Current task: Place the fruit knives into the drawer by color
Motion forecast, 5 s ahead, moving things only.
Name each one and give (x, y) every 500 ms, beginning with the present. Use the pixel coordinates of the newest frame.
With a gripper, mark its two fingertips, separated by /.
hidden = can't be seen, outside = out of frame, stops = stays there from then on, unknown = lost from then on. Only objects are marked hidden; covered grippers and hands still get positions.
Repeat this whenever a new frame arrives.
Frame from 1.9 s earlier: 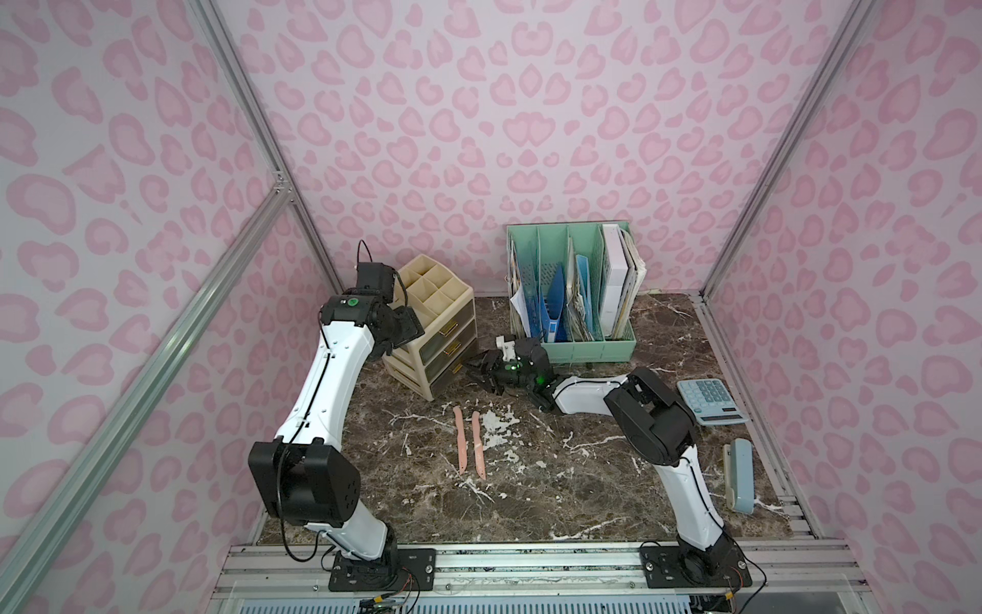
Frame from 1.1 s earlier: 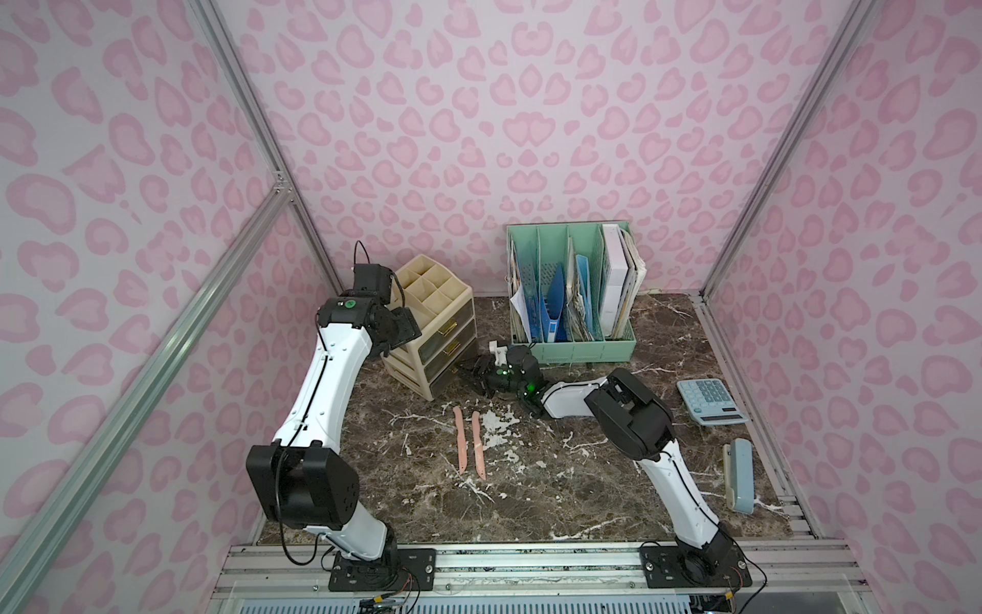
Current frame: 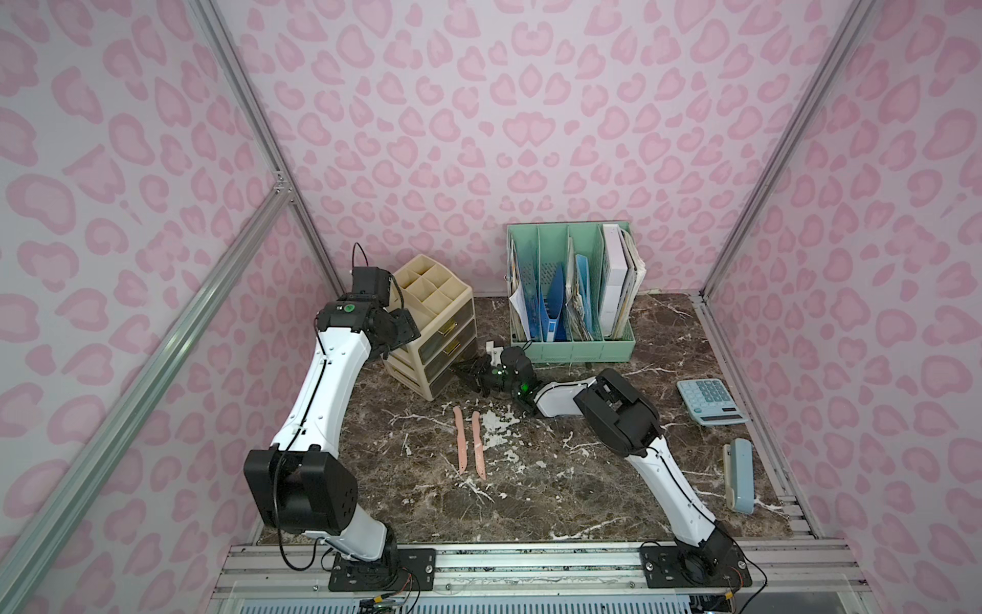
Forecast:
translucent drawer with yellow handle: (434, 362) (439, 364) (444, 366) (454, 371) (465, 377) (473, 380) stops
robot's left gripper: (382, 348)/(412, 333) (382, 347)/(412, 332) (382, 347)/(413, 332) (384, 347)/(414, 332) (386, 346)/(415, 330) (388, 346)/(418, 331) (387, 349)/(417, 334) (386, 354)/(419, 336) (396, 355)/(433, 339) (390, 380)/(432, 364) (387, 387)/(430, 372)
robot's right gripper: (453, 364)/(456, 370) (453, 365)/(454, 366) (460, 369)/(461, 372) (469, 374)/(470, 376) (481, 379)/(482, 382) (490, 385)/(491, 387) (488, 372)/(496, 387) (477, 377)/(492, 387) (459, 411)/(482, 412) (468, 434)/(491, 430) (469, 442)/(490, 437)

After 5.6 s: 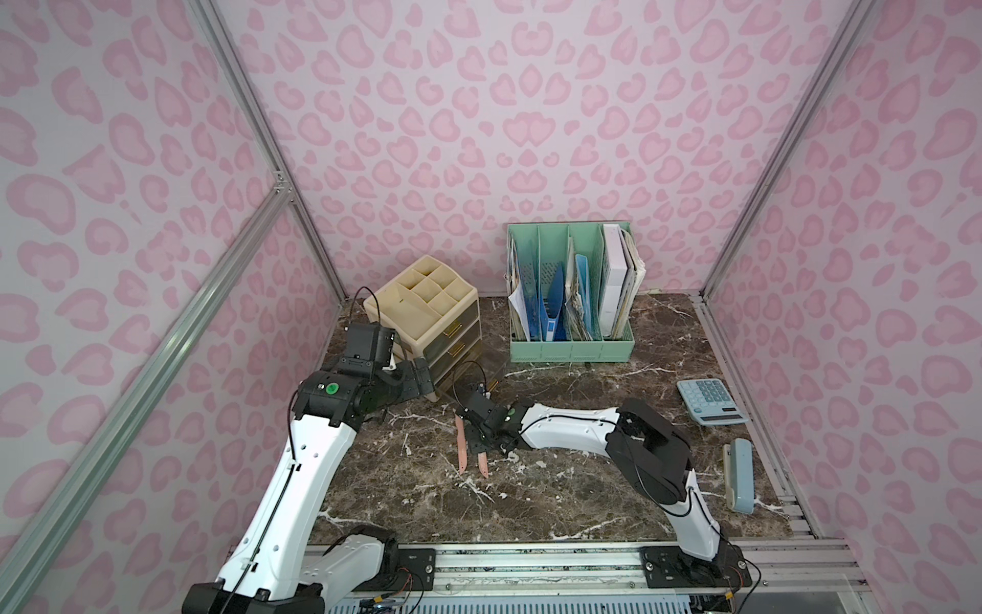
pink fruit knife: (480, 445) (488, 446) (511, 454) (522, 456) (523, 456) (523, 456) (522, 456) (525, 446) (518, 424) (500, 397) (482, 381)
robot's left gripper: (386, 390)/(429, 375) (385, 386)/(429, 372) (387, 379)/(430, 365) (391, 373)/(434, 359) (395, 370)/(436, 356) (398, 372)/(439, 357) (399, 372)/(440, 357) (399, 369)/(440, 354) (398, 361)/(439, 346) (401, 350)/(441, 335) (401, 348)/(441, 332)
robot's right gripper: (475, 438)/(484, 436) (487, 439)/(492, 438) (509, 445)/(514, 443) (518, 434)/(519, 434) (512, 447)/(525, 443) (502, 449)/(517, 441) (508, 441)/(512, 439) (514, 427)/(519, 425) (512, 409)/(517, 408) (493, 371)/(499, 372) (480, 363)/(484, 366)

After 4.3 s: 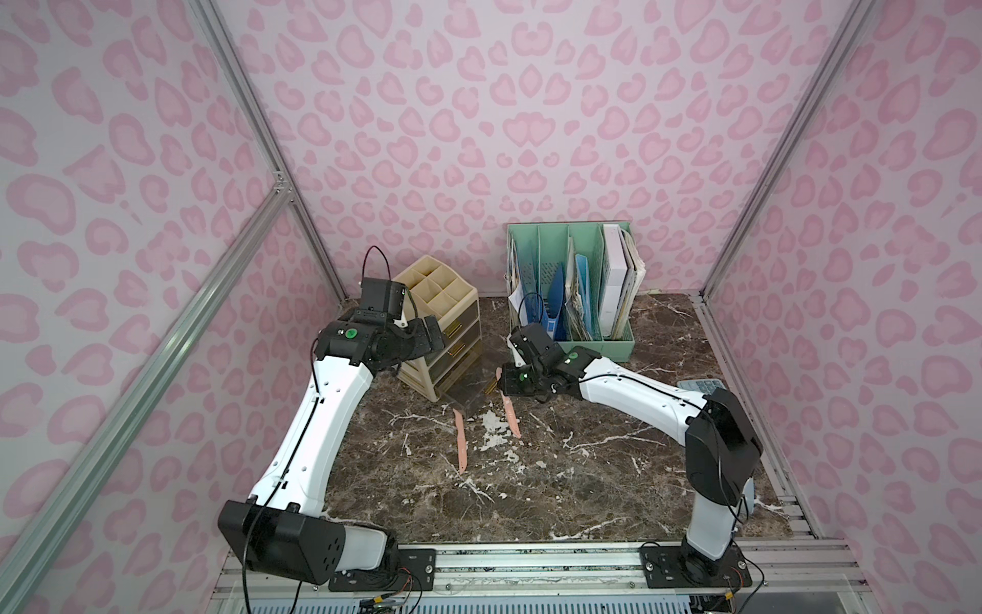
pink fruit knife: (508, 404) (489, 387) (473, 371) (469, 367) (472, 373) (478, 380) stops
robot's left gripper: (399, 351)/(440, 336) (401, 348)/(441, 332) (405, 348)/(444, 333) (416, 347)/(455, 334) (418, 349)/(457, 336) (418, 348)/(457, 336) (414, 346)/(454, 334) (410, 364)/(450, 353) (417, 407)/(454, 395) (417, 427)/(454, 415) (407, 420)/(445, 407)
robot's right gripper: (499, 384)/(505, 384) (482, 362)/(486, 364) (474, 356)/(477, 360) (472, 354)/(476, 359) (474, 361)/(478, 366) (472, 359)/(479, 368) (462, 350)/(471, 359) (458, 371)/(474, 379) (473, 397)/(498, 403) (459, 424)/(485, 423) (448, 441)/(470, 435)

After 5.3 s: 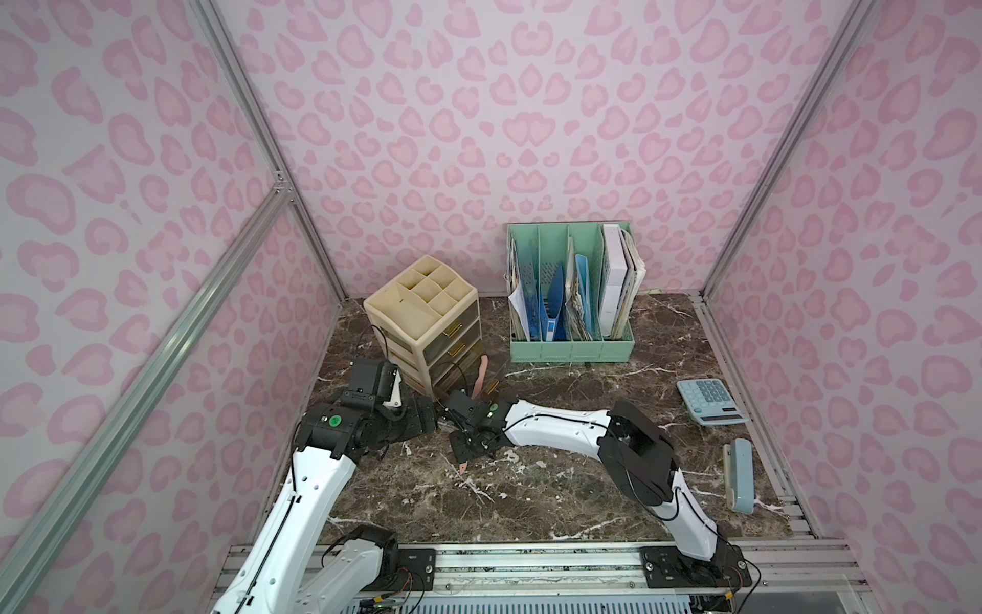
pink fruit knife: (460, 439) hidden hidden hidden (496, 437) (495, 418) (492, 393) (486, 377) (478, 368) (474, 375) (473, 375)
robot's left gripper: (399, 429)/(439, 415) (386, 443)/(429, 429) (396, 435)/(437, 421) (401, 424)/(441, 410) (403, 416)/(442, 403) (405, 396)/(444, 382) (406, 377)/(446, 363) (409, 367)/(448, 354) (411, 363)/(450, 350) (411, 358)/(450, 345) (402, 335)/(442, 321)
robot's right gripper: (455, 454)/(477, 446) (464, 459)/(475, 453) (473, 455)/(475, 454) (483, 457)/(485, 456) (508, 472)/(510, 471) (502, 444)/(504, 444) (493, 412)/(495, 413) (477, 387)/(478, 389) (471, 377)/(472, 378) (467, 371)/(473, 379) (464, 362)/(470, 368)

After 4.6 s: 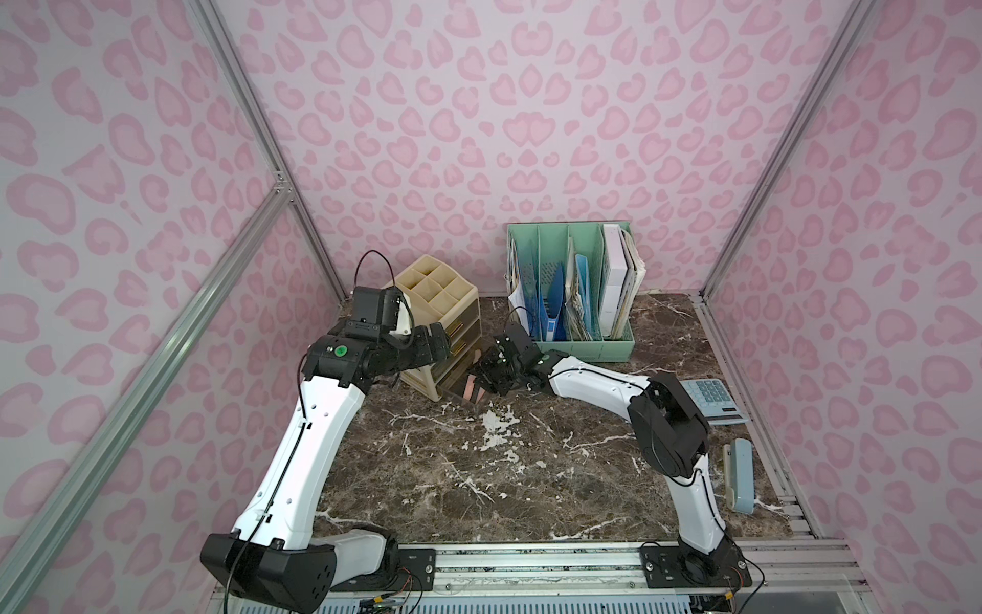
pink fruit knife: (485, 378) (485, 378) (485, 378) (485, 378) (484, 377) (474, 373) (464, 369) hidden hidden hidden hidden
pink fruit knife: (473, 376) (473, 375) (473, 375) (473, 375) (472, 374) (463, 371) (453, 367) hidden hidden hidden hidden
translucent drawer with yellow handle: (479, 379) (479, 379) (479, 379) (479, 379) (478, 379) (467, 375) (456, 370) (441, 365) (435, 363) stops
robot's left gripper: (411, 354)/(450, 342) (398, 335)/(437, 320) (390, 347)/(422, 329) (394, 344)/(423, 327) (394, 346)/(422, 329) (395, 346)/(423, 330) (397, 344)/(424, 327) (398, 345)/(425, 328) (399, 344)/(425, 327) (397, 343)/(424, 325) (392, 337)/(420, 321)
robot's right gripper: (467, 370)/(474, 380) (468, 363)/(473, 369) (505, 386)/(506, 387) (517, 388)/(517, 388) (507, 377)/(508, 377) (501, 378)/(502, 378) (476, 372)/(477, 372) (464, 367)/(464, 367) (459, 370)/(460, 370) (466, 370)/(467, 370) (475, 374)/(490, 376)

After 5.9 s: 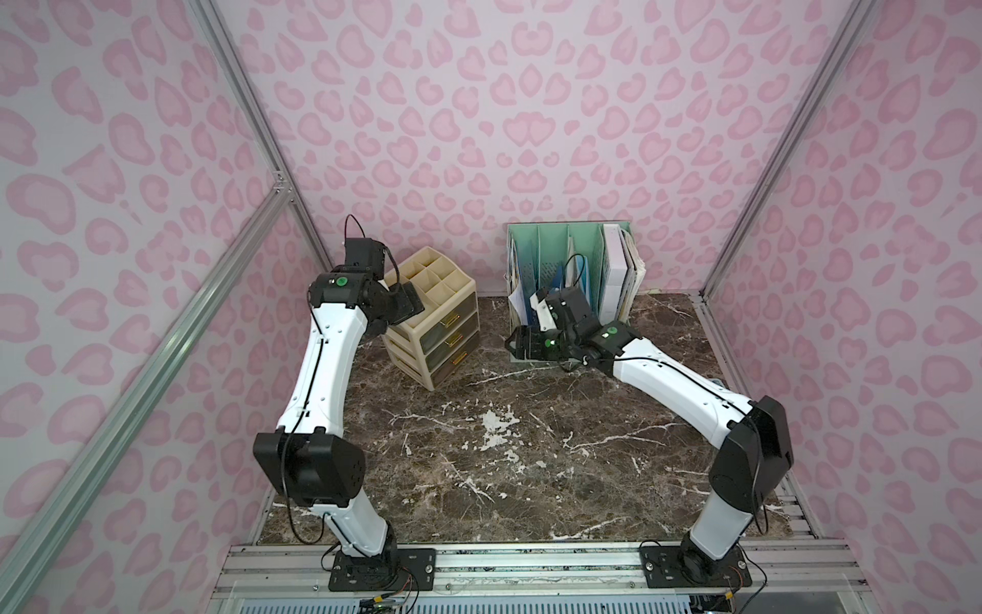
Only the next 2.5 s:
robot's left gripper: (385, 324)/(418, 306) (370, 361)/(411, 347) (355, 400)/(395, 386) (368, 389)/(406, 381) (374, 385)/(411, 378) (374, 384)/(412, 377)
robot's right gripper: (506, 344)/(532, 346) (614, 334)/(653, 339) (663, 387)/(705, 394) (657, 382)/(697, 388) (659, 374)/(700, 380) (659, 374)/(700, 380)

